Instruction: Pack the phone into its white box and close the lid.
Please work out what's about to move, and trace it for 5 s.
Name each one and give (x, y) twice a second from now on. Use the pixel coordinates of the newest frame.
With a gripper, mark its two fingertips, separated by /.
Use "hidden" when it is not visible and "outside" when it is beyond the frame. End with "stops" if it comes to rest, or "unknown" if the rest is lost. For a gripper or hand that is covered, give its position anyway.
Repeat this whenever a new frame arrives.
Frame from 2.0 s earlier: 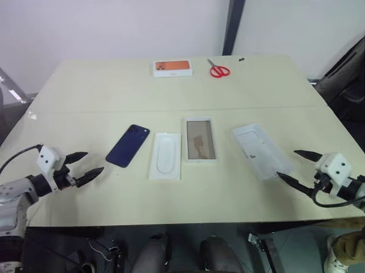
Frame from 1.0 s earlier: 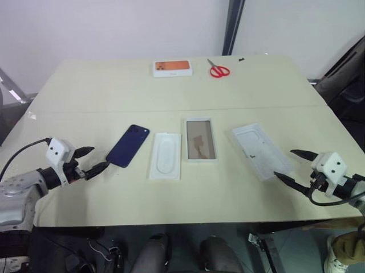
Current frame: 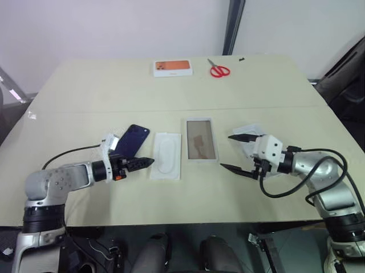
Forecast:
white insert tray: (166, 156) (167, 156) (169, 157) (168, 147) (162, 135) (164, 130) (174, 130) (175, 139) (178, 145) (182, 150) (184, 152)
white box base with brown interior: (201, 140) (201, 140) (201, 140) (201, 140) (201, 141) (198, 145) (183, 152) stops
left gripper: (152, 160)/(155, 160) (156, 161)/(160, 159) (157, 164)/(159, 163) (155, 156)/(157, 155) (150, 144)/(151, 143) (152, 140)/(154, 139) (161, 140)/(162, 139) (159, 146)/(162, 146) (155, 139)/(159, 140) (151, 133)/(157, 135) (142, 133)/(150, 137)
right gripper: (228, 137)/(220, 164) (227, 137)/(219, 164) (227, 135)/(218, 162) (218, 138)/(211, 164) (203, 150)/(199, 169) (194, 165)/(192, 169) (181, 170)/(179, 177) (192, 161)/(192, 181) (190, 152)/(189, 167) (188, 144)/(186, 153) (182, 150)/(181, 151)

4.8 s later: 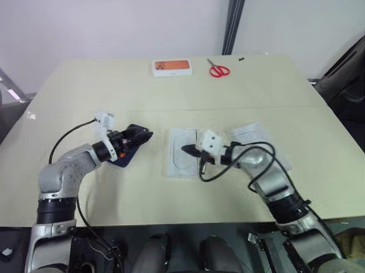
dark blue phone: (128, 146) (128, 146) (128, 146) (127, 145) (129, 147) (134, 150) (136, 152) (138, 152) (140, 152) (141, 150) (139, 149)
left gripper: (147, 130)/(153, 133) (135, 136)/(145, 143) (137, 136)/(150, 143) (128, 135)/(140, 141) (114, 140)/(124, 143) (119, 152)/(129, 151) (123, 155)/(132, 153) (127, 157)/(134, 154) (130, 157)/(137, 155) (137, 155)/(144, 153) (139, 153)/(146, 152)
right gripper: (182, 147)/(181, 148) (182, 154)/(181, 155) (182, 153)/(182, 155) (175, 146)/(174, 147) (161, 138)/(160, 140) (157, 145)/(156, 146) (151, 150)/(151, 152) (148, 155)/(148, 156) stops

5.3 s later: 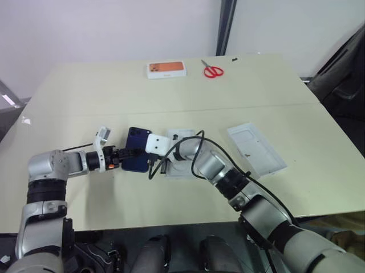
dark blue phone: (137, 150) (138, 150) (138, 144) (135, 136) (140, 135) (145, 135) (153, 138) (161, 140) (169, 148) (174, 153) (180, 158)
left gripper: (139, 153)/(145, 151) (137, 158)/(141, 157) (138, 153)/(141, 152) (136, 144)/(137, 142) (141, 143)/(143, 141) (145, 144)/(147, 142) (153, 146)/(155, 144) (161, 149)/(163, 147) (160, 151)/(162, 149) (155, 149)/(158, 147) (150, 146)/(153, 144)
right gripper: (149, 156)/(149, 158) (150, 156)/(149, 159) (154, 153)/(151, 163) (169, 149)/(166, 172) (177, 163)/(175, 175) (182, 174)/(181, 177) (186, 162)/(184, 177) (191, 151)/(188, 178) (204, 148)/(200, 169) (205, 147)/(202, 160) (205, 145)/(204, 151)

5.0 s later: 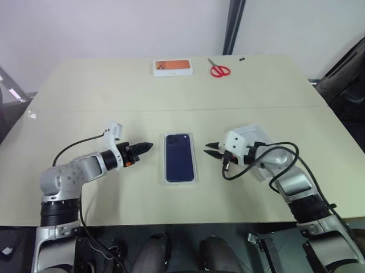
dark blue phone: (180, 158) (195, 157) (215, 156) (217, 156) (217, 156) (217, 156) (217, 156) (217, 156) (217, 156) (217, 156) (214, 156)
white insert tray: (180, 158) (196, 157) (216, 156) (217, 156) (217, 156) (217, 156) (217, 156) (217, 156) (217, 156) (217, 156) (214, 156)
white box base with brown interior: (180, 159) (196, 158) (216, 157) (218, 157) (218, 157) (218, 157) (218, 157) (218, 157) (218, 157) (217, 157) (214, 156)
white box lid with blue phone picture: (262, 151) (263, 152) (264, 152) (265, 152) (265, 152) (265, 152) (265, 152) (265, 152) (263, 150) (253, 138) (211, 108)
left gripper: (150, 146)/(153, 144) (172, 151)/(174, 151) (196, 153)/(198, 153) (200, 152)/(201, 153) (182, 146)/(188, 154) (164, 141)/(174, 158) (166, 150)/(172, 173) (177, 155)/(184, 179) (179, 154)/(187, 179) (176, 150)/(185, 173) (167, 136)/(177, 155)
right gripper: (205, 145)/(204, 151) (215, 149)/(214, 150) (230, 148)/(229, 150) (232, 149)/(231, 150) (244, 144)/(235, 153) (257, 143)/(240, 158) (258, 148)/(240, 161) (256, 158)/(241, 168) (254, 158)/(245, 164) (242, 147)/(240, 150) (204, 119)/(203, 118)

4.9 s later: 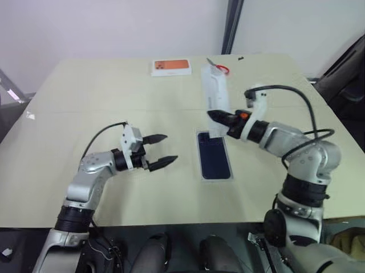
white box lid with blue phone picture: (217, 101) (190, 133) (190, 146) (189, 149) (204, 149) (212, 154) (215, 154) (217, 153) (219, 154) stops
left gripper: (168, 136)/(178, 156) (162, 132)/(173, 151) (167, 136)/(177, 152) (182, 154)/(184, 155) (203, 150)/(204, 151) (184, 149)/(185, 150) (196, 155)/(196, 156) (197, 147)/(198, 148) (200, 147)/(201, 148) (202, 127)/(203, 129) (206, 138)/(206, 139)
right gripper: (209, 113)/(207, 112) (186, 142)/(185, 140) (188, 150)/(186, 148) (194, 152)/(189, 146) (228, 130)/(225, 126) (232, 139)/(230, 139) (229, 142)/(228, 142) (230, 141)/(229, 142) (232, 145)/(231, 146) (233, 134)/(232, 135) (224, 145)/(223, 146)

